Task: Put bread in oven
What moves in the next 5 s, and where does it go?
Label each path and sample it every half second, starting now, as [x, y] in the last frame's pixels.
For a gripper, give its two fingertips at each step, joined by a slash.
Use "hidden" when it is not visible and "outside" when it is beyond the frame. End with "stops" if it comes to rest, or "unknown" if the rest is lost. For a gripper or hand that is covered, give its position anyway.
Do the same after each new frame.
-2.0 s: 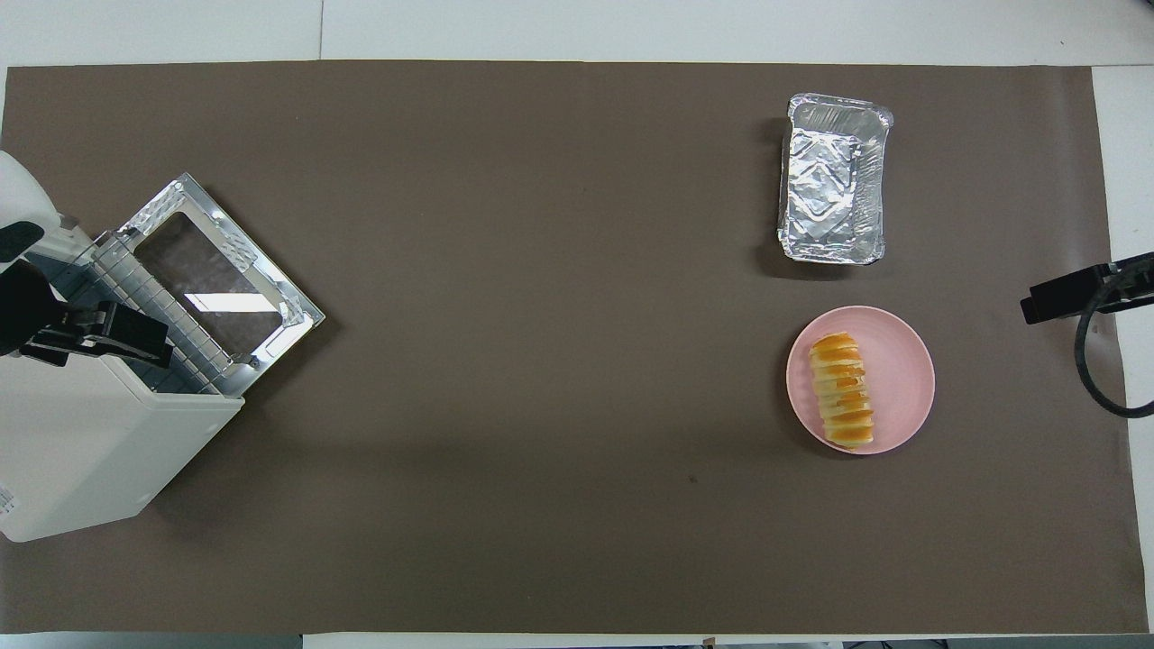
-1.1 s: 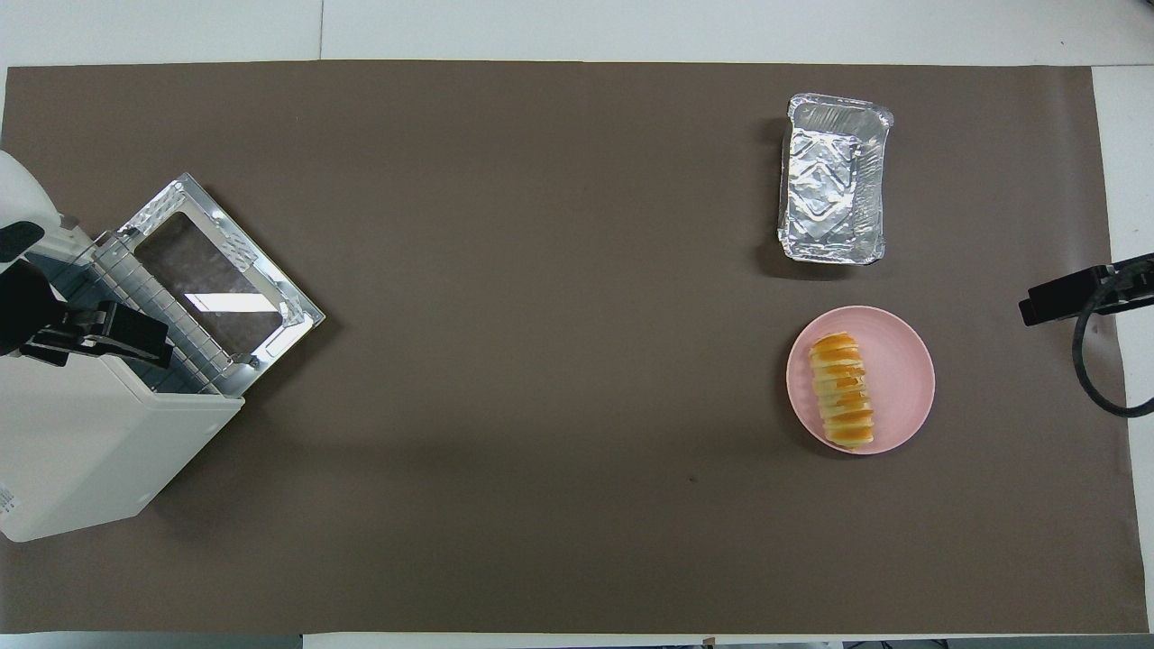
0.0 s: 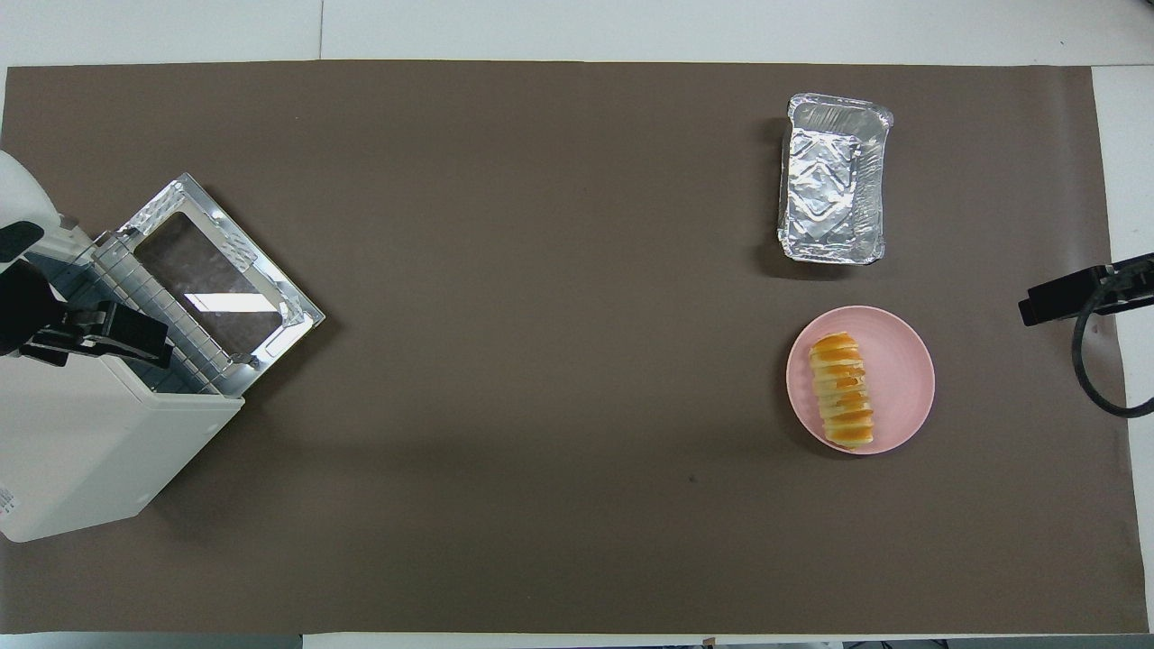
golden ridged bread loaf: [842, 389] [842, 389] [842, 389] [842, 389] [842, 389] [842, 389] [842, 389] [842, 389] [842, 389] [851, 375] [892, 328]
robot's right gripper: [1129, 294]/[1030, 312] [1129, 294]/[1030, 312] [1121, 303]/[1023, 321] [1067, 338]/[978, 356] [964, 372]/[887, 395] [904, 361]/[839, 380] [871, 352]/[810, 373] [867, 352]/[807, 375] [852, 354]/[813, 369] [837, 358]/[826, 362] [870, 320]/[863, 323]

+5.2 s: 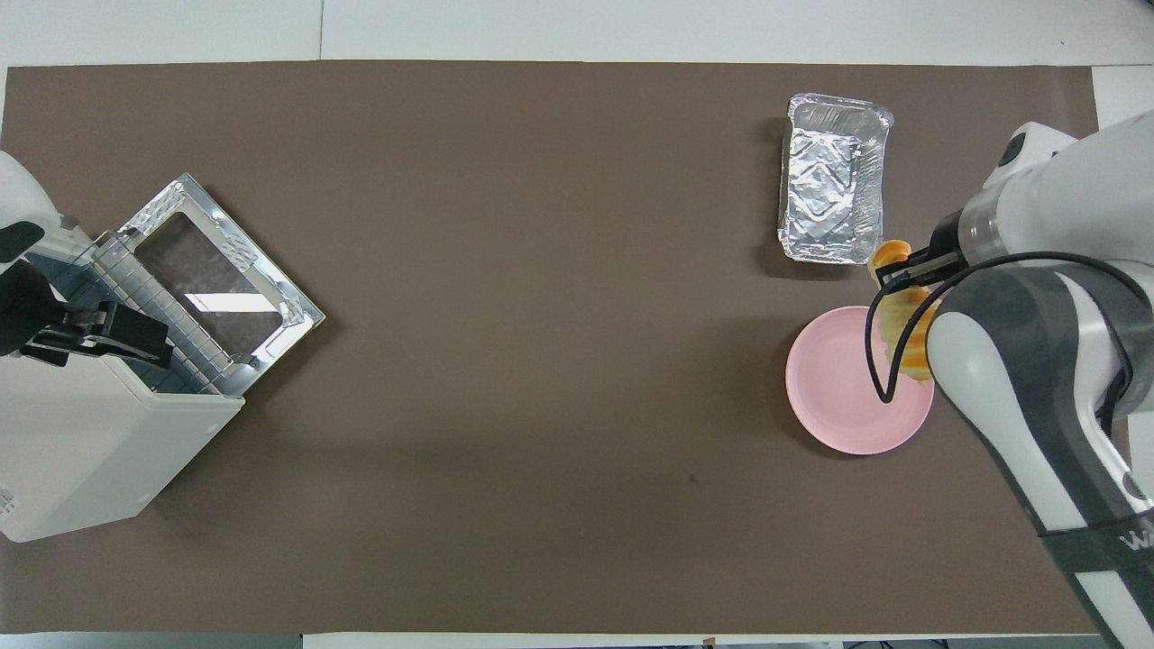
golden ridged bread loaf: [907, 310] [889, 245] [865, 212] [842, 186] [826, 176] [821, 176] stops
robot's right gripper: [899, 277]/[891, 280] [887, 204]/[880, 207] [849, 172]/[842, 174] [841, 151]/[835, 153] [829, 141]/[822, 142] [847, 143]/[812, 150] [906, 130]/[840, 143] [947, 135]/[879, 152] [930, 143]/[866, 161] [915, 146]/[853, 164] [909, 161]/[853, 177]

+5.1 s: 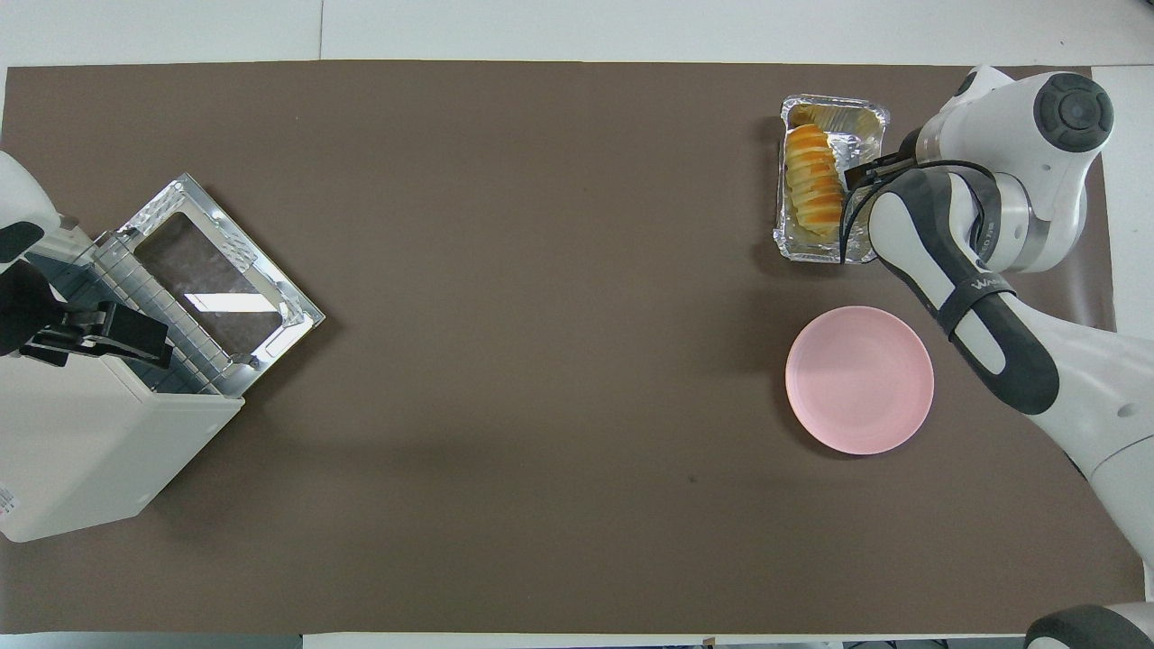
golden ridged bread loaf: [813, 178] [828, 184] [804, 193] [733, 213] [568, 259] [503, 299] [500, 323] stops
aluminium foil tray: [831, 178] [843, 184] [820, 190] [748, 207] [572, 256] [504, 302] [503, 328] stops
robot's left gripper: [158, 355]/[60, 354] [158, 355]/[60, 354] [158, 355]/[60, 354] [158, 355]/[60, 354] [158, 355]/[60, 354] [158, 355]/[60, 354] [158, 355]/[60, 354] [172, 359]/[74, 354] [282, 334]/[185, 330] [546, 302]/[472, 305] [596, 318]/[530, 324]
robot's right gripper: [906, 163]/[854, 178] [877, 172]/[873, 173] [880, 169]/[879, 170] [801, 177]/[800, 177] [609, 246]/[607, 246] [549, 291]/[548, 291] [553, 314]/[552, 314] [583, 315]/[533, 308] [746, 240]/[669, 230] [929, 204]/[849, 216] [1020, 213]/[932, 232]

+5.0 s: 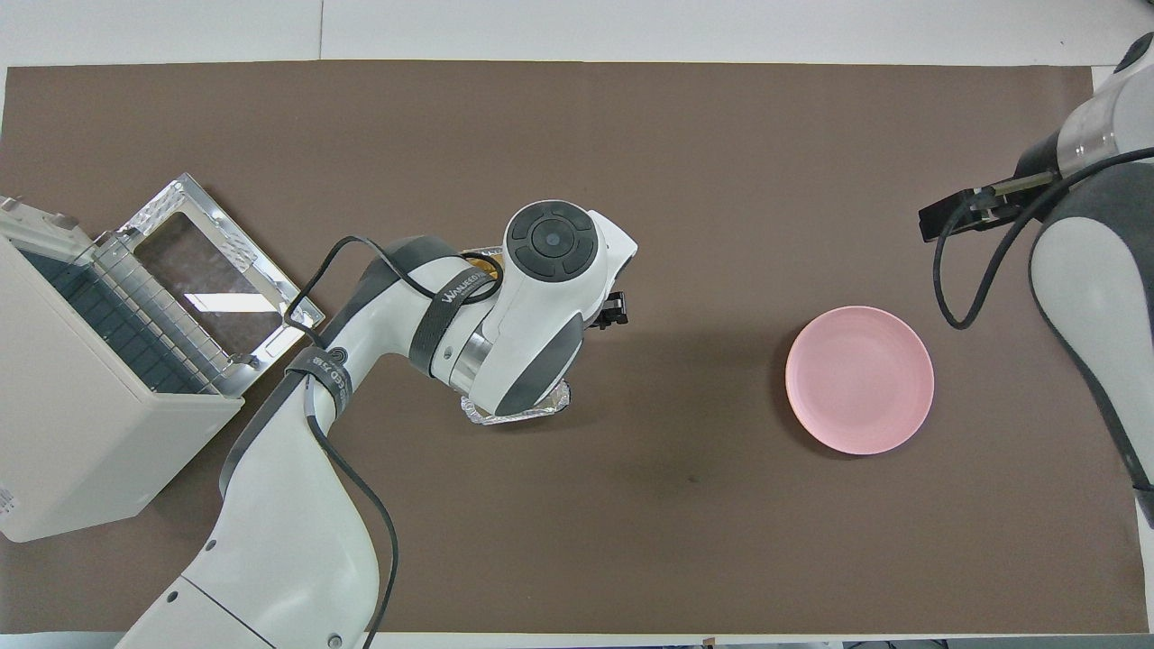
golden ridged bread loaf: [503, 330] [504, 329] [489, 319] [389, 288] [236, 270] [153, 291] [121, 317] [117, 331] stops
aluminium foil tray: [508, 334] [510, 334] [492, 323] [384, 291] [230, 272] [144, 296] [113, 315] stops
robot's left gripper: [596, 318]/[531, 324] [582, 326]/[539, 333] [545, 334]/[544, 334] [436, 251]/[435, 251] [275, 231]/[274, 232] [200, 256]/[199, 257] [169, 294]/[168, 295] [161, 310]/[159, 311] [180, 274]/[131, 302] [177, 208]/[95, 241] [105, 286]/[2, 299]
robot's right gripper: [1017, 210]/[929, 230] [1078, 282]/[984, 299] [1077, 294]/[983, 307] [1106, 295]/[1006, 308] stops

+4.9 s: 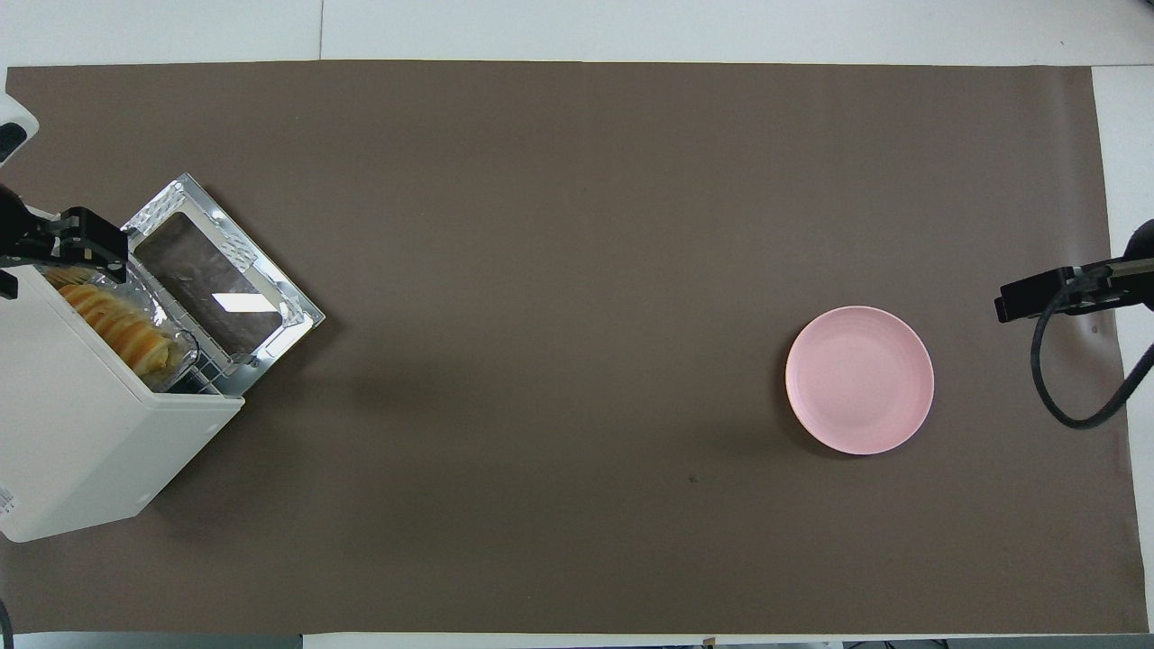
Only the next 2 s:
robot's left gripper: [110, 275]/[7, 290] [120, 311]/[19, 310] [110, 333]/[7, 330] [143, 341]/[45, 336] [161, 332]/[63, 324]

